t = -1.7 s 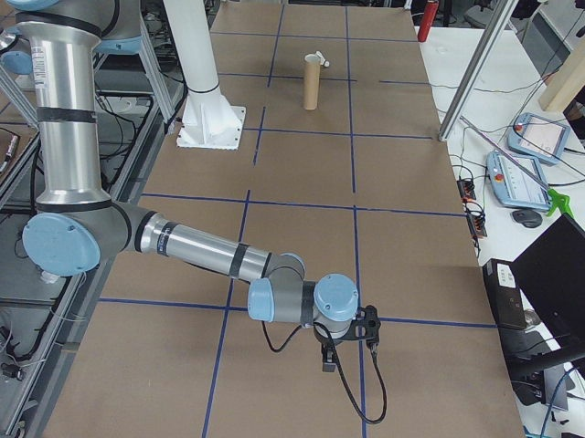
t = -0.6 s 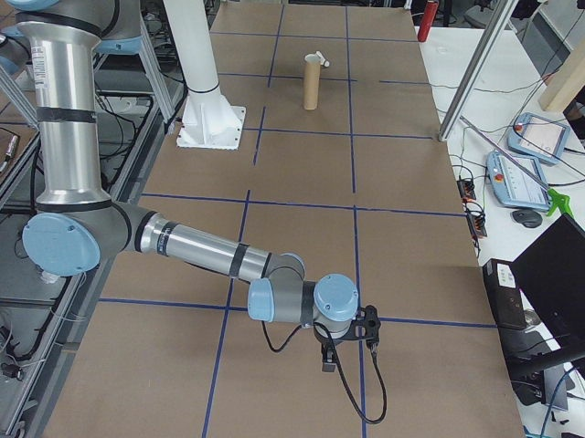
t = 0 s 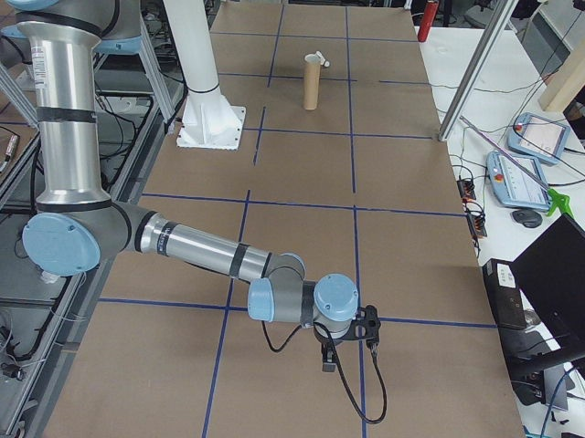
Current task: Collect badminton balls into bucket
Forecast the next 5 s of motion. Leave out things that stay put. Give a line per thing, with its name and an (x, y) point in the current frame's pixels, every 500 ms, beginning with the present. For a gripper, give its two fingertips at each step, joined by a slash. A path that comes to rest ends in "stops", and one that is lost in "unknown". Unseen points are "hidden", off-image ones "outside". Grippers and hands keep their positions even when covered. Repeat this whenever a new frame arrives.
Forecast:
white shuttlecock: (323, 59) (323, 59) (323, 59) (323, 59) (323, 59) (321, 60) (320, 60) (318, 60) (320, 51) (323, 42) (324, 35)
left gripper: outside outside (320, 30)/(328, 28) (312, 46)/(324, 42) (312, 51)/(324, 47) (313, 52)/(323, 49) (315, 53)/(321, 51) (316, 54)/(319, 53) (319, 46)/(322, 45) (322, 38)/(324, 38) (324, 32)/(326, 32)

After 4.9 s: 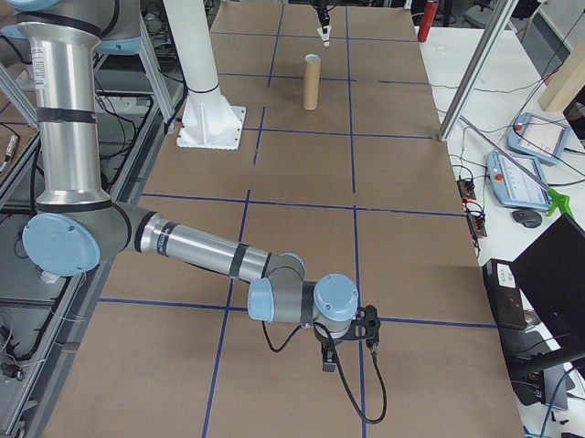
white shuttlecock: (324, 35) (321, 34) (318, 33) (315, 36) (314, 43) (313, 50) (313, 56) (313, 61) stops
left gripper: (324, 32)/(326, 32) (322, 32)/(324, 32) (319, 32)/(321, 32) (318, 36)/(320, 36) (316, 46)/(319, 45) (321, 44)/(324, 44) (327, 40)/(329, 40) (331, 37)/(334, 37) outside outside outside

